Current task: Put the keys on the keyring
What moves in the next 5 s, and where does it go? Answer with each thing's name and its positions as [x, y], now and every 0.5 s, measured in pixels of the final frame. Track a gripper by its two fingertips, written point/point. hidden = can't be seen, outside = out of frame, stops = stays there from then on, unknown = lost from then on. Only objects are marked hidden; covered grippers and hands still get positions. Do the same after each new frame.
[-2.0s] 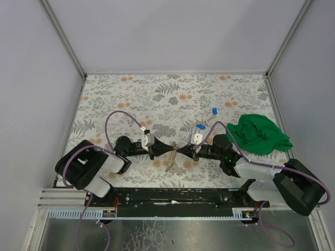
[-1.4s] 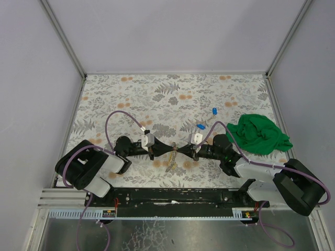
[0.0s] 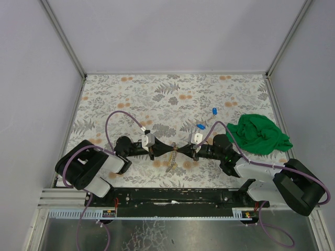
robot's left gripper: [173, 147]/[173, 147] [173, 146]/[173, 146] [173, 146]/[173, 146] [173, 147]/[173, 147] [174, 147]/[174, 147] [174, 149]/[174, 149] [175, 150]/[175, 150] [176, 148]/[176, 148] [177, 146]/[177, 146] [178, 144]/[178, 144] [179, 143]/[179, 143]

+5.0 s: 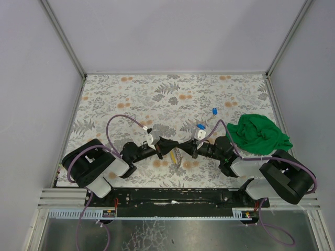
large metal keyring with yellow handle: [175, 155] [175, 155] [170, 150] [170, 152] [168, 149] [167, 150] [167, 151] stops
robot's left gripper: [179, 143]/[179, 143] [179, 142]/[179, 142] [180, 141]/[180, 141] [171, 138]/[171, 138] [167, 136]/[167, 136] [167, 137]/[167, 137] [167, 138]/[167, 138] [168, 140]/[168, 140] [170, 140]/[170, 140] stops
robot's right gripper: [176, 145]/[176, 145] [176, 145]/[176, 145] [174, 149]/[174, 149] [182, 148]/[182, 148] [195, 155]/[195, 155] [199, 153]/[199, 153] [192, 146]/[192, 146] [186, 144]/[189, 139] [176, 154]/[176, 148] [170, 156]/[169, 151] [172, 153]/[170, 148]

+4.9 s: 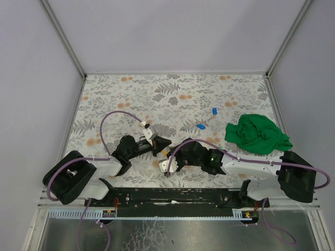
large metal keyring with yellow handle: [169, 152] [168, 153] [169, 156] [171, 159] [172, 161] [172, 162] [173, 163] [173, 164] [170, 165] stops
robot's left gripper: [172, 141]/[172, 141] [172, 142]/[172, 142] [169, 138]/[170, 140] [162, 146]/[164, 148] [168, 152]/[169, 154] [171, 153]/[172, 155] stops
robot's right gripper: [172, 154]/[170, 149] [171, 148]/[171, 148] [171, 150]/[171, 150] [172, 150]/[172, 150] [172, 154]/[172, 154] [172, 154]/[172, 154] [173, 155]/[173, 155] [174, 155]/[174, 155] [176, 154]/[176, 148] [175, 156]/[175, 150] [173, 156]/[173, 153]

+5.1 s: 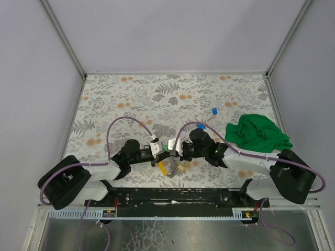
large metal keyring with yellow handle: [168, 166] [170, 164] [173, 161] [172, 162] [171, 163] [171, 162] stops
robot's right gripper: [173, 155]/[173, 154] [174, 153]/[174, 153] [173, 151]/[173, 151] [172, 152]/[172, 152] [171, 153]/[171, 153] [175, 153]/[176, 149] [186, 144]/[190, 140] [190, 144]/[194, 142] [190, 147]/[193, 146] [191, 148]/[194, 147] [188, 144]/[191, 143]

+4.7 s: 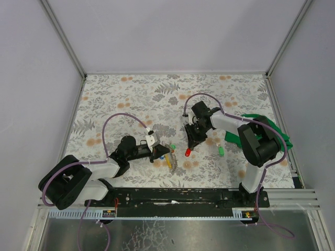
key with red tag: [189, 152] [189, 152] [189, 151] [189, 150] hidden [182, 149] [181, 155] stops
robot's left gripper: [170, 151]/[170, 151] [170, 151]/[170, 151] [170, 151]/[170, 151] [171, 151]/[171, 151] [171, 151]/[171, 151] [172, 153]/[172, 153] [174, 154]/[174, 154] stops
robot's right gripper: [190, 147]/[193, 146] [188, 143]/[190, 142] [189, 147]/[190, 146] [189, 147]/[189, 147] [189, 141]/[189, 141] [184, 144]/[184, 144] [182, 152]/[182, 152] [180, 155]/[180, 155] stops

